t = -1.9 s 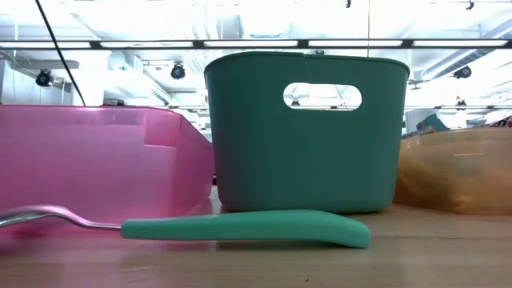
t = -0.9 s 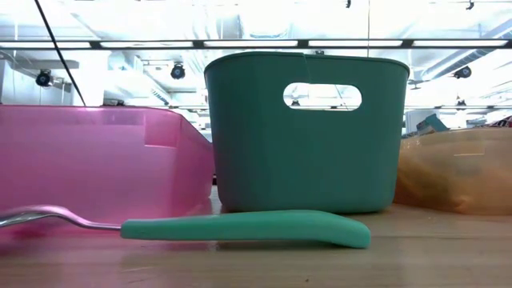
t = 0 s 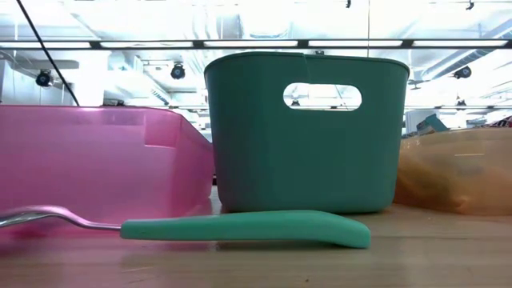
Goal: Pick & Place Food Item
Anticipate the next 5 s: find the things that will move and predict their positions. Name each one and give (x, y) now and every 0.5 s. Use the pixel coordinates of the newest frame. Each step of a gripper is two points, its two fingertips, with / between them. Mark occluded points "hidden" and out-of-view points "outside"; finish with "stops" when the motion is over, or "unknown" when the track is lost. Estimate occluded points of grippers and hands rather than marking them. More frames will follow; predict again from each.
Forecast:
robot's right gripper: outside (254, 13)/(265, 34) (290, 91)/(301, 102) (305, 142)/(310, 146) (315, 174)/(313, 172) (314, 174)/(311, 173) (313, 174)/(311, 174) (313, 175)/(312, 173) (283, 136)/(291, 145) (272, 82)/(287, 101) (272, 8)/(295, 35)

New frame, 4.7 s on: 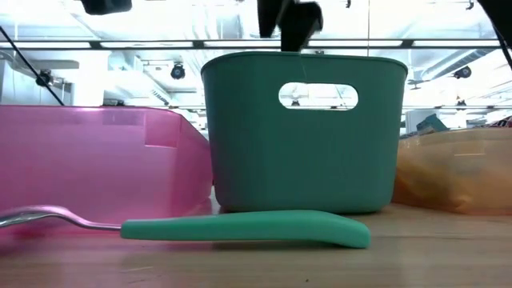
robot's left gripper: outside outside outside (204, 59)/(231, 18) (235, 99)/(259, 70) (237, 142)/(265, 122) (227, 166)/(257, 152) (237, 164)/(265, 152) (230, 166)/(256, 158) (225, 173)/(252, 165) (215, 175)/(242, 168)
robot's right gripper: (267, 49)/(286, 73) outside/(305, 17) outside/(326, 0) outside outside/(400, 6) outside/(404, 6) outside/(404, 6) outside/(403, 6) outside/(402, 6) outside/(397, 3) outside

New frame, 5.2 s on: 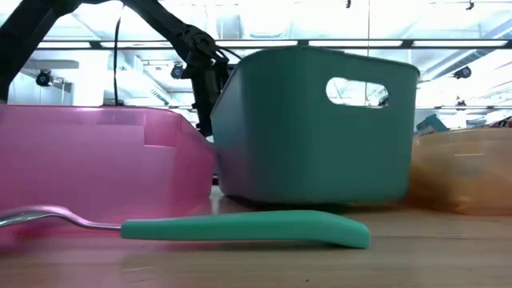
green plastic basket: (315, 126) (316, 130) (318, 131) (319, 130) (321, 128) (321, 129) (322, 130) (322, 130) (329, 127) (344, 115) (353, 106)
robot's left gripper: (208, 174)/(235, 169) (205, 165)/(231, 158) (227, 156)/(255, 143) (229, 173)/(259, 163) (227, 175)/(257, 165) (229, 175)/(260, 163) (229, 175)/(260, 162) (228, 175)/(259, 162) (227, 176)/(259, 162) stops
robot's right gripper: outside outside outside outside outside outside/(375, 0) outside/(376, 19) (440, 44)/(371, 78) (403, 91)/(389, 95) (426, 71)/(425, 72) (409, 35)/(407, 36)

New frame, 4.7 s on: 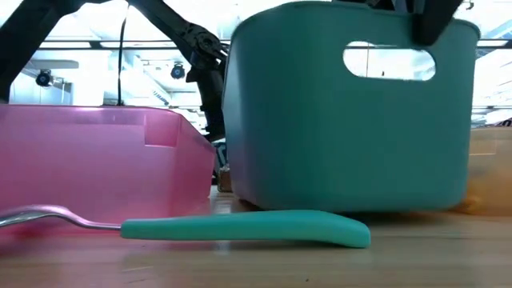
green plastic basket: (350, 107) (355, 106) (357, 109) (359, 112) (359, 115) stops
green-labelled spice jar: (240, 179) (240, 179) (238, 179) (235, 179) (232, 169) (223, 138) (216, 89) (229, 42) (231, 2) hidden hidden
robot's left gripper: (220, 176)/(253, 167) (224, 176)/(256, 166) (217, 186)/(250, 177) (224, 184)/(240, 180) (216, 179)/(232, 176) (212, 153)/(227, 149) (212, 98)/(224, 91) (228, 52)/(236, 41) (238, 2)/outside outside outside
robot's right gripper: (421, 57)/(419, 58) (425, 52)/(423, 53) (442, 44)/(406, 66) (454, 37)/(398, 71) (429, 37)/(387, 62) (402, 8)/(373, 34) outside outside outside outside outside

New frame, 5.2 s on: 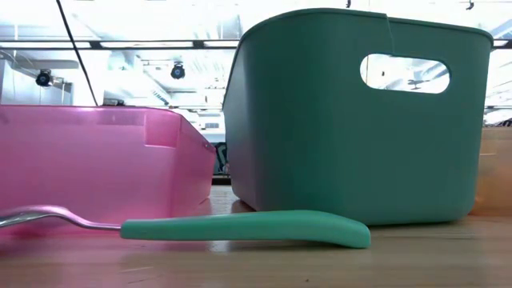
robot's right gripper: outside outside outside outside outside outside/(317, 14) (310, 68)/(316, 79) (299, 95)/(304, 100) (295, 121)/(297, 123) (297, 135)/(299, 135) (298, 130)/(300, 133)

